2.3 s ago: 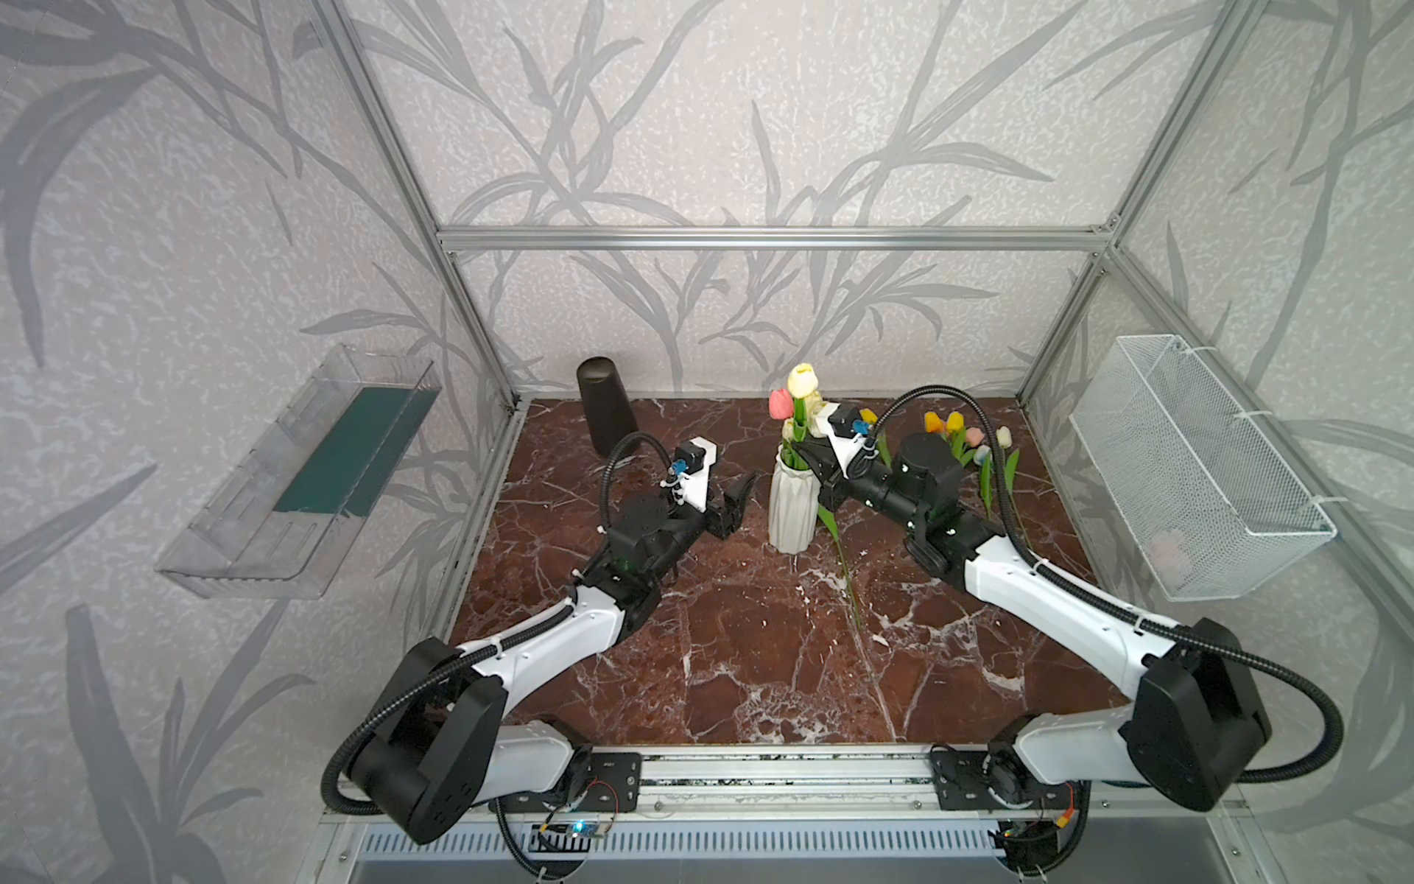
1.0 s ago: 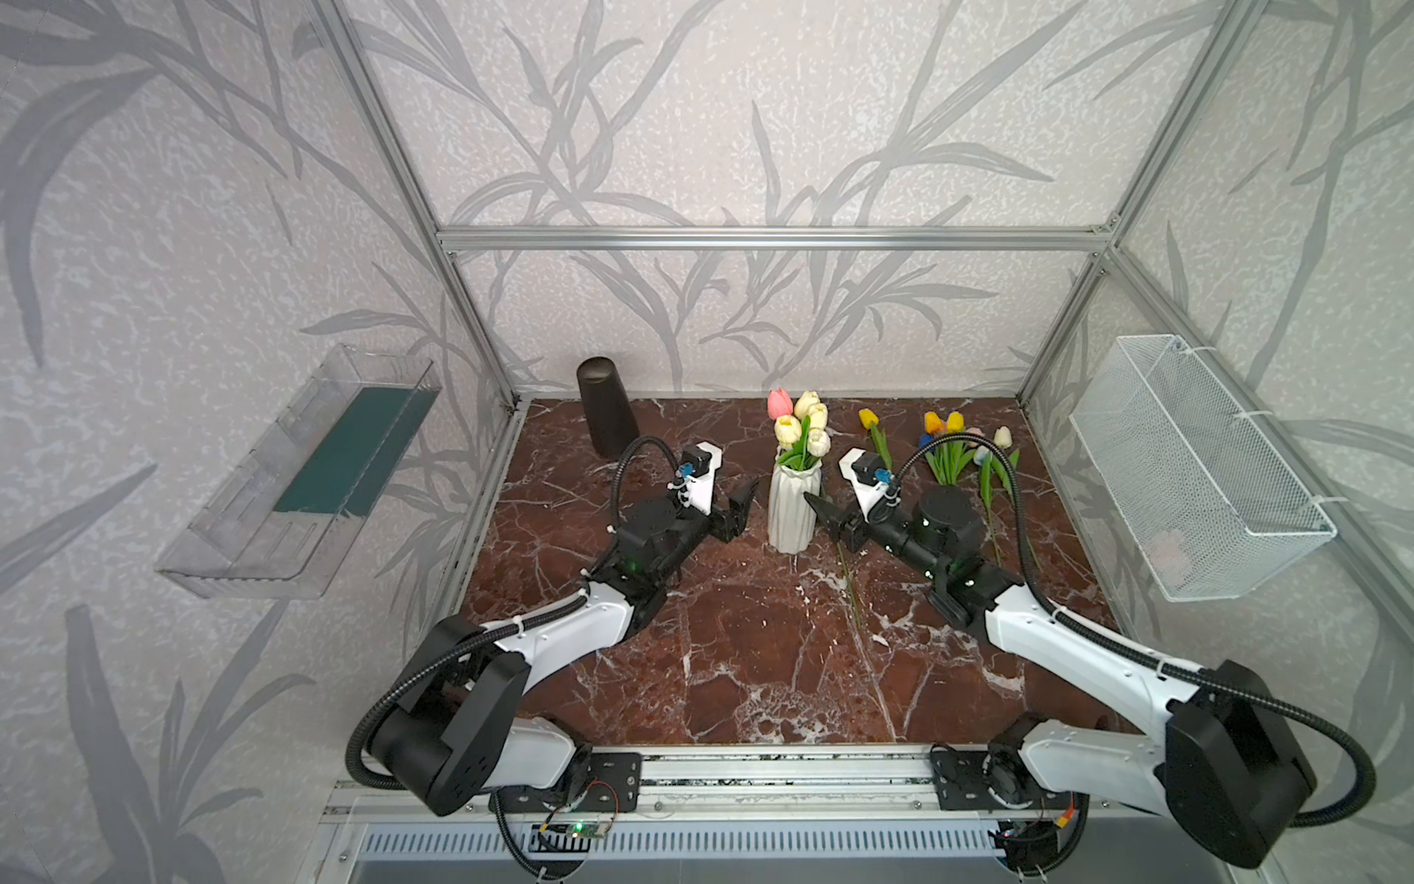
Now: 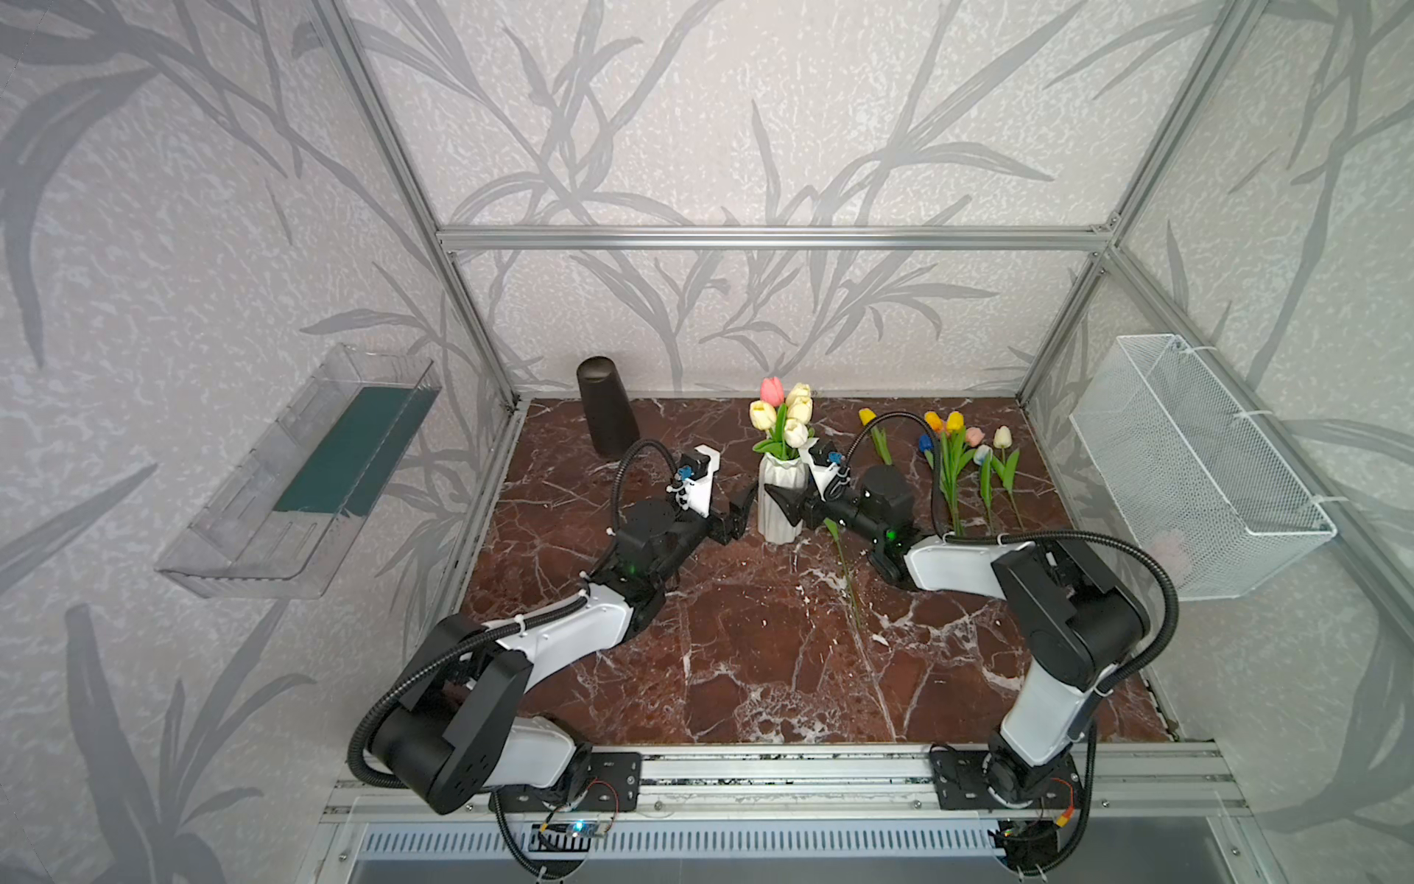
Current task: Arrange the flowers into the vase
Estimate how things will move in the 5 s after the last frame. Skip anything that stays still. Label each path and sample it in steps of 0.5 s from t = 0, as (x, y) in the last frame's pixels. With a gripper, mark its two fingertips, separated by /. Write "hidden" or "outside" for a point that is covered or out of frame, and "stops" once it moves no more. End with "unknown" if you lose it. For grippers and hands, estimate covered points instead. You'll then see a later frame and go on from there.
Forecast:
white ribbed vase: (780, 493) (781, 471) (782, 424) (789, 400) stops
bunch of cream and pink tulips: (782, 438) (781, 416) (782, 371) (789, 347) stops
pale yellow tulip: (771, 446) (769, 423) (771, 372) (776, 344) stops
black vase: (608, 409) (608, 409) (608, 409) (608, 409) (608, 409) (609, 407) (607, 402) (604, 410) (656, 466) (720, 526) (747, 541)
robot's left gripper: (719, 463)/(755, 482) (717, 464)/(754, 483) (678, 456)/(721, 470) (578, 437)/(629, 437) (566, 408)/(617, 408) (576, 387)/(623, 389) (584, 382)/(622, 384) (583, 381)/(620, 384) (634, 439)/(671, 445) (715, 496)/(750, 519) (746, 508)/(779, 536)
robot's right gripper: (767, 486)/(793, 459) (759, 479)/(785, 451) (764, 415)/(789, 393) (772, 384)/(797, 365) (771, 388)/(800, 365) (785, 393)/(819, 363) (860, 373)/(911, 359) (928, 474)/(979, 484) (935, 477)/(970, 483) (930, 493)/(955, 496) (931, 495)/(947, 496)

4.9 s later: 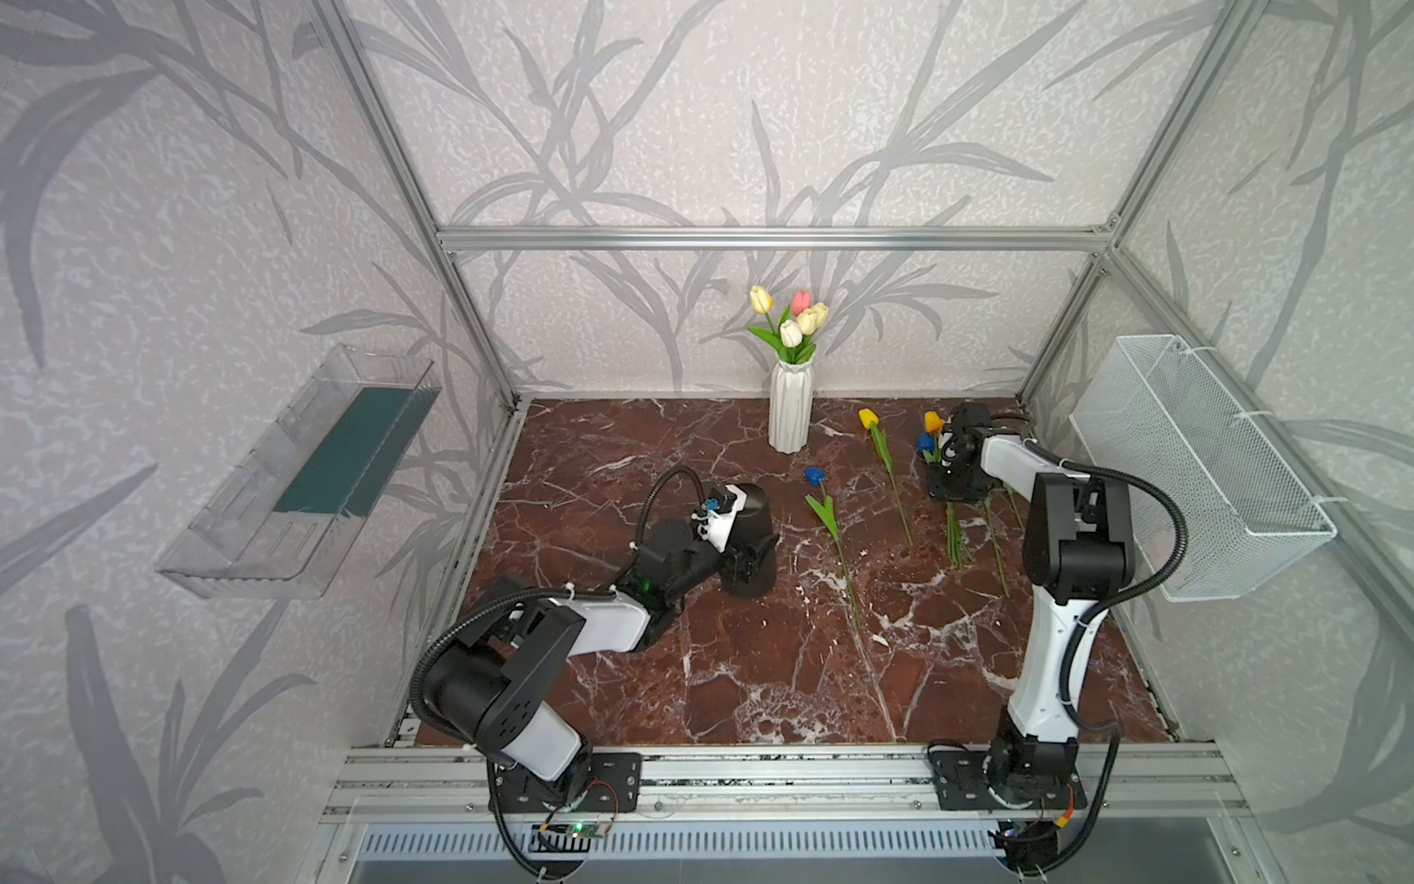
bunch of multicoloured tulips: (948, 469) (939, 466) (952, 393) (835, 362) (776, 376) (754, 421) (736, 461) (741, 475) stops
blue tulip: (833, 530) (833, 530) (833, 530) (833, 530) (833, 530) (833, 530) (833, 530) (833, 530) (833, 530) (833, 527) (835, 461)
robot's left gripper: (745, 508)/(778, 536) (745, 505)/(779, 532) (735, 481)/(778, 515) (690, 460)/(736, 483) (653, 474)/(700, 487) (658, 482)/(704, 495) (681, 478)/(726, 500) (690, 478)/(732, 501) (680, 479)/(731, 515) (693, 527)/(736, 566) (695, 525)/(739, 562)
robot's right gripper: (930, 496)/(949, 497) (937, 497)/(939, 497) (937, 433)/(939, 433) (812, 401)/(812, 400) (748, 436)/(749, 435) (743, 464)/(743, 462) (736, 499)/(745, 480) (791, 474)/(813, 446) (826, 527)/(850, 519) (834, 550)/(843, 548) (836, 487)/(836, 487)

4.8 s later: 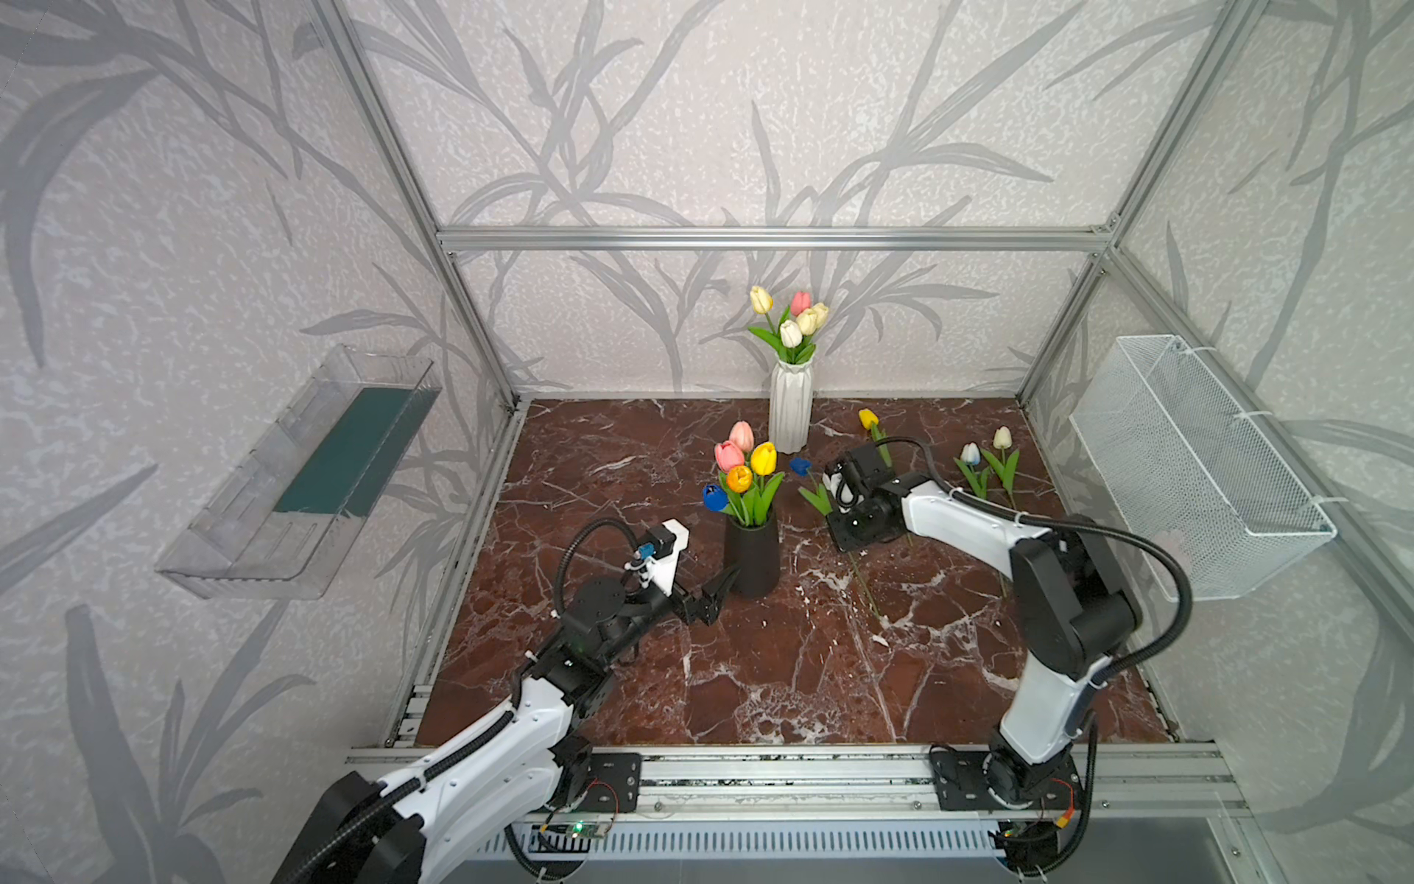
blue tulip: (833, 524) (830, 418) (814, 411) (793, 437) (770, 467) (755, 494) stops
yellow tulip: (886, 462) (886, 462) (886, 462) (886, 462) (886, 462) (886, 462) (886, 462) (886, 462) (886, 462) (895, 436) (877, 410)
robot's right gripper: (839, 536)/(840, 536) (833, 426)/(833, 426) (791, 436)/(791, 436) (785, 455)/(785, 455) (764, 501)/(764, 501) (768, 525)/(779, 502) (858, 436)/(881, 429) (880, 472)/(903, 471) (881, 480)/(895, 479) (893, 486)/(893, 486) (881, 433)/(881, 433)

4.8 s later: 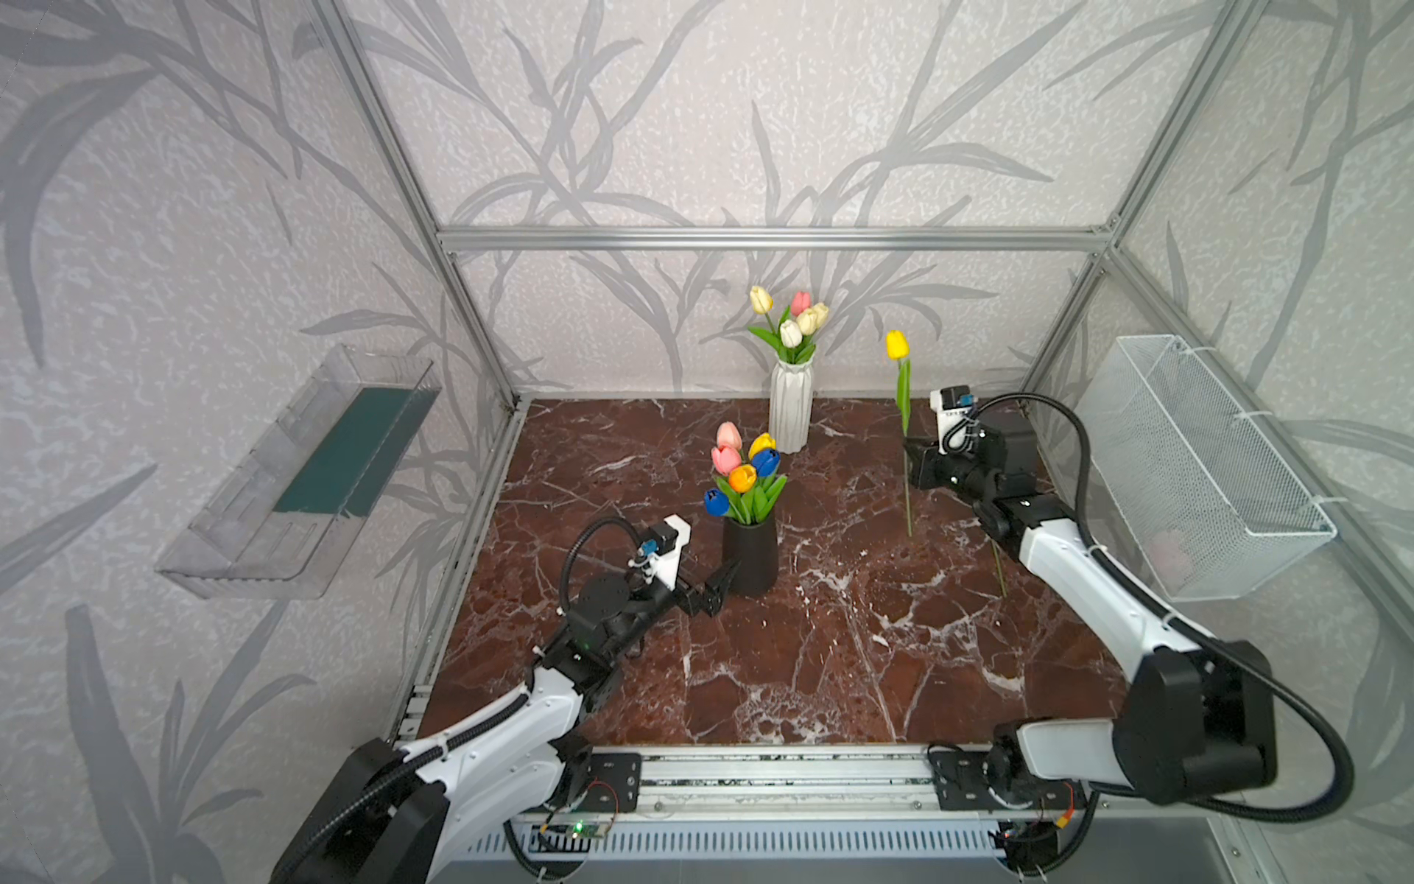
yellow tulip: (904, 411) (837, 418) (791, 431) (779, 436) (785, 444) (787, 447) (766, 449) (765, 446) (770, 443) (762, 467) (756, 497)
robot's right gripper: (902, 442)/(902, 442) (818, 456)/(818, 456) (782, 445)/(782, 445) (773, 455)/(773, 455) (777, 462)/(777, 462) (779, 466)/(779, 466) (760, 473)/(760, 473) (761, 466)/(761, 466) (763, 458)/(763, 458) (763, 489)/(763, 489) (758, 521)/(764, 510)

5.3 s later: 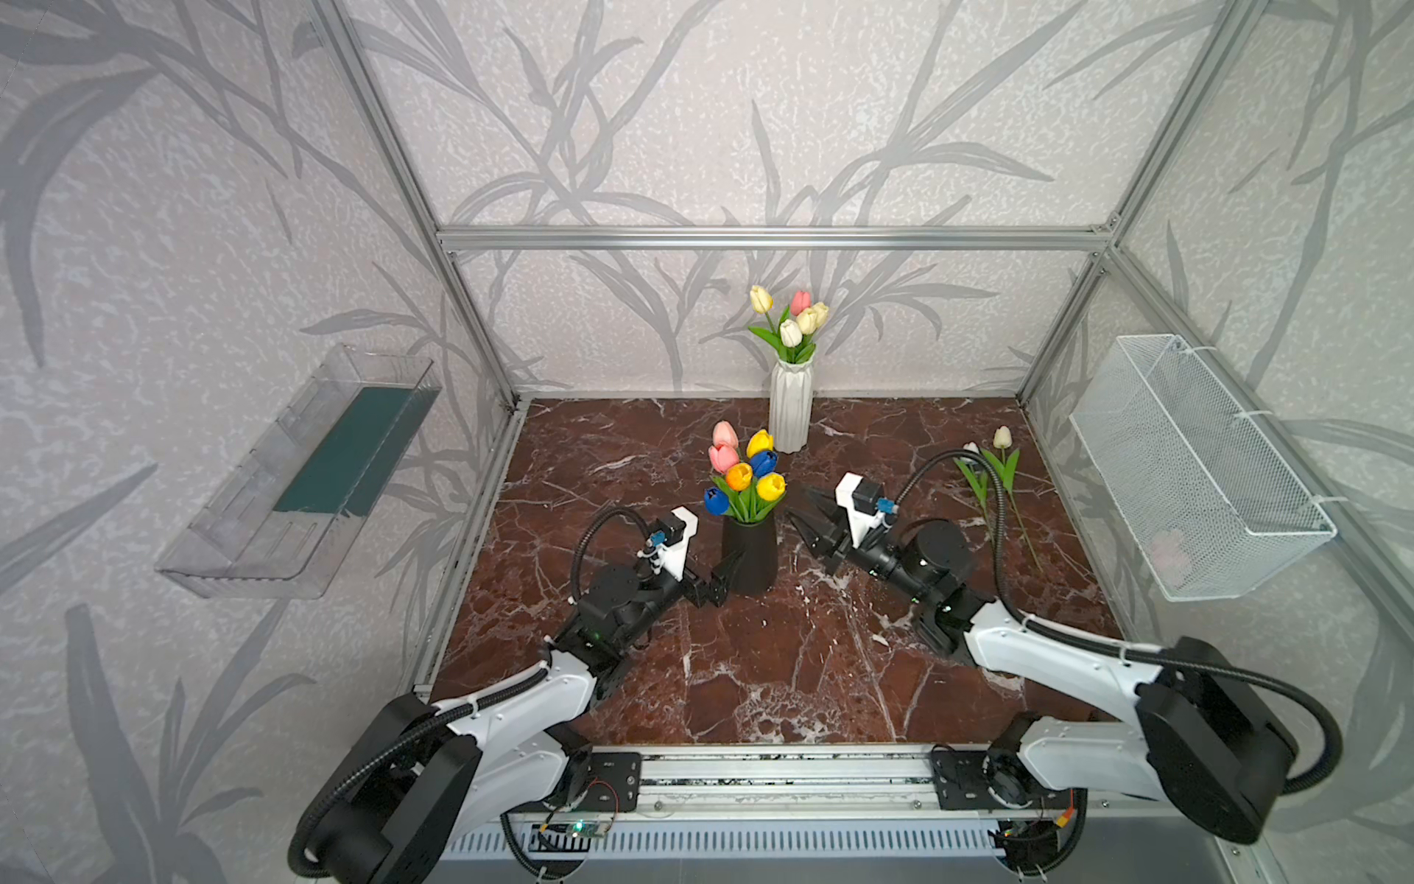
bluish white tulip: (983, 504) (983, 504) (983, 504) (979, 504) (879, 420) (832, 424) (797, 444) (784, 456) (764, 488) (767, 511) (767, 511)
robot's right gripper: (785, 507)/(798, 489) (951, 441)/(972, 443) (975, 507)/(995, 508) (977, 515)/(977, 515) (876, 440)/(876, 440) (804, 450)/(804, 450) (780, 460)/(780, 460) (777, 462)/(777, 462) (758, 500)/(760, 495) (782, 510)/(798, 482) (882, 430)/(915, 419)

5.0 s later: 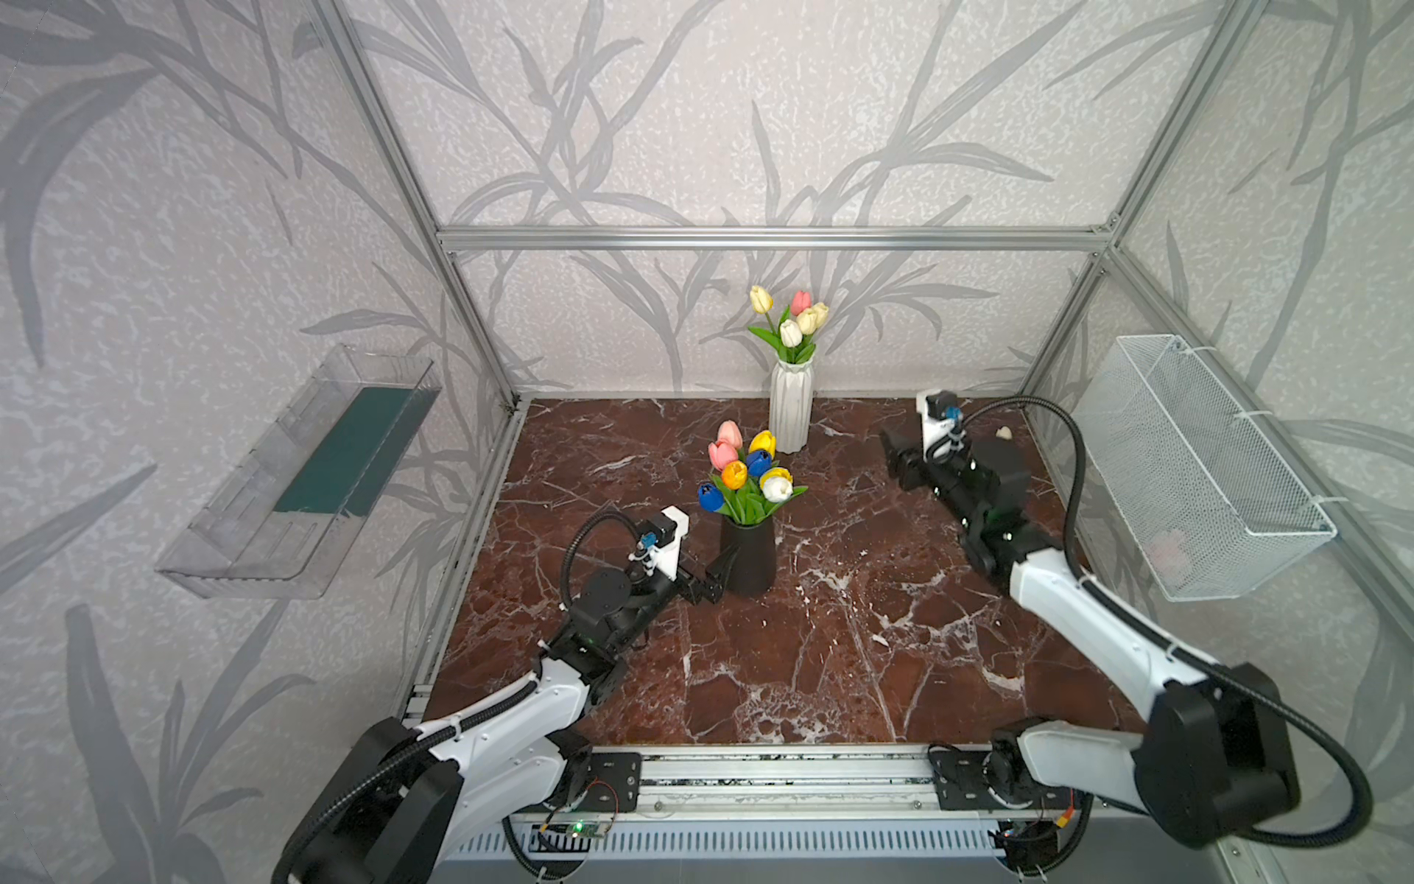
cream white tulip: (1012, 488) (1012, 488) (1012, 488) (1012, 488) (1012, 488) (1012, 488) (1001, 491) (930, 480) (893, 430) (854, 416) (804, 467)
robot's right gripper: (882, 430)/(915, 419) (961, 465)/(998, 468) (967, 475)/(1003, 481) (957, 490)/(990, 497) (966, 495)/(989, 500) (984, 492)/(1019, 498) (982, 500)/(1002, 505) (931, 499)/(931, 499) (886, 472)/(886, 472) (834, 457)/(834, 457) (781, 512)/(781, 512)

